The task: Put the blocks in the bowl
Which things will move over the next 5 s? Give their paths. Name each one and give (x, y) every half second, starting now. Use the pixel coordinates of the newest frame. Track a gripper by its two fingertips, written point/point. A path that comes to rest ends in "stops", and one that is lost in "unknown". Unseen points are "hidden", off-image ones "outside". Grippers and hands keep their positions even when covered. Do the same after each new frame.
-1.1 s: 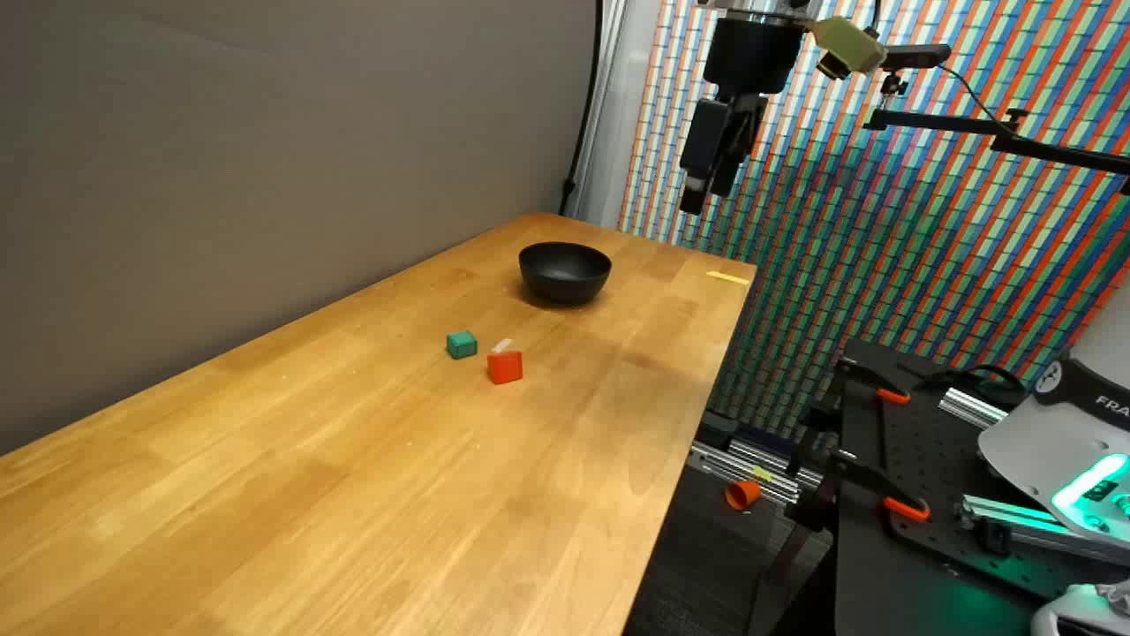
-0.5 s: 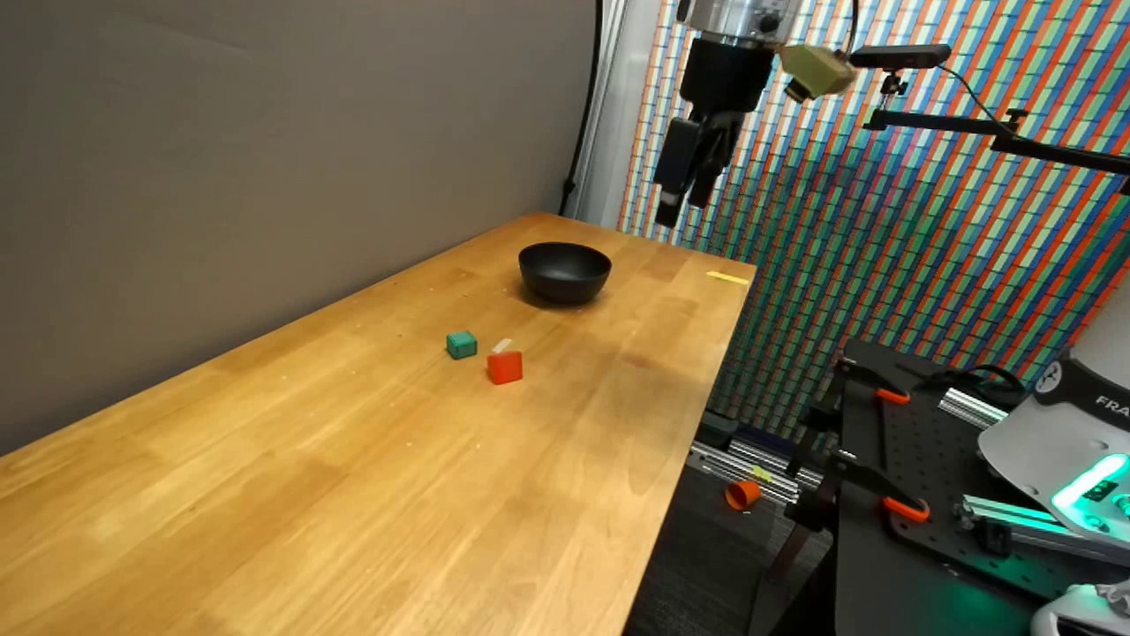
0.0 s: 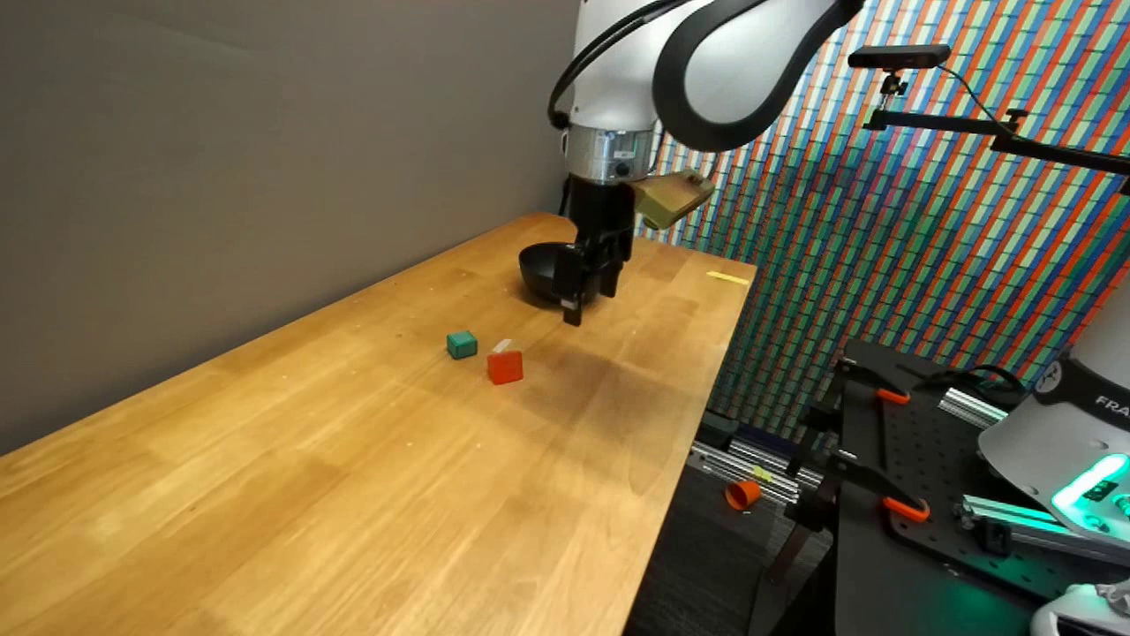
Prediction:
red block: (505, 367) (505, 367) (505, 367) (516, 358) (530, 277) (547, 238) (555, 281) stops
green block: (461, 345) (461, 345) (461, 345) (461, 345) (461, 345) (461, 345) (461, 345) (461, 345) (461, 345) (461, 345) (473, 291)
gripper: (607, 294)/(575, 320) (534, 345)/(498, 376) (514, 351)/(480, 382) (520, 353)/(499, 372) (531, 261)/(512, 278) (554, 209)/(535, 226) (549, 212)/(512, 242) (498, 273)/(455, 303) (490, 324)/(448, 355) (475, 338)/(447, 359) (474, 299)/(456, 312)

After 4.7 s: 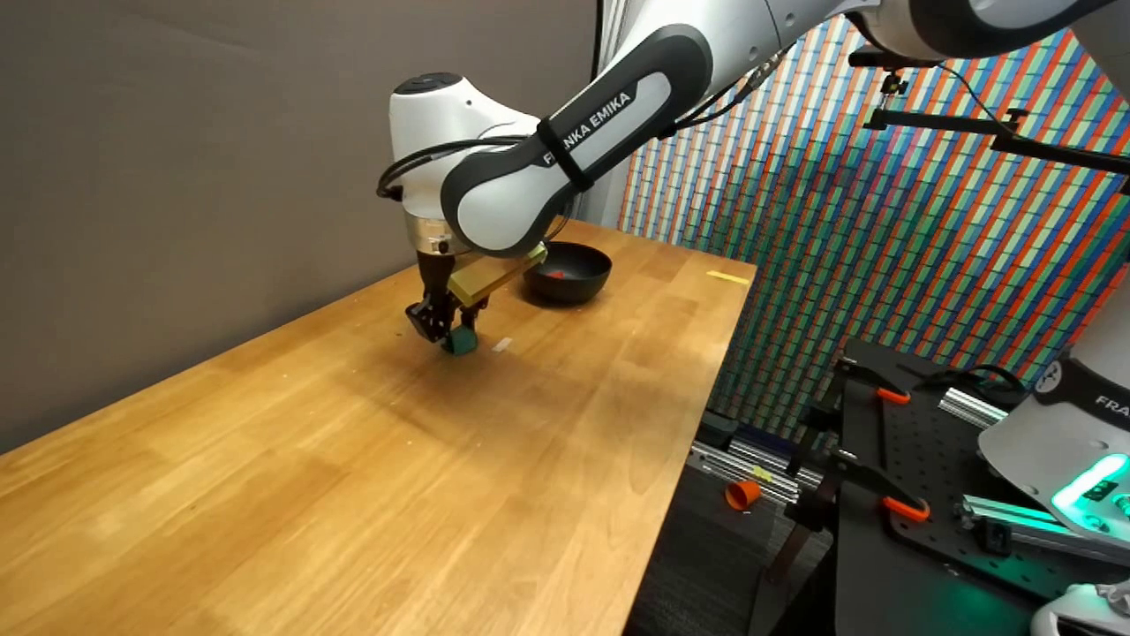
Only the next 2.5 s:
green block: (461, 341) (485, 252) (535, 208) (563, 266) (578, 280) (579, 281)
gripper: (467, 335)/(448, 349) (490, 243)/(471, 255) (542, 203)/(524, 213) (591, 241)/(565, 256) (587, 204)/(542, 222) (611, 156)/(562, 160)

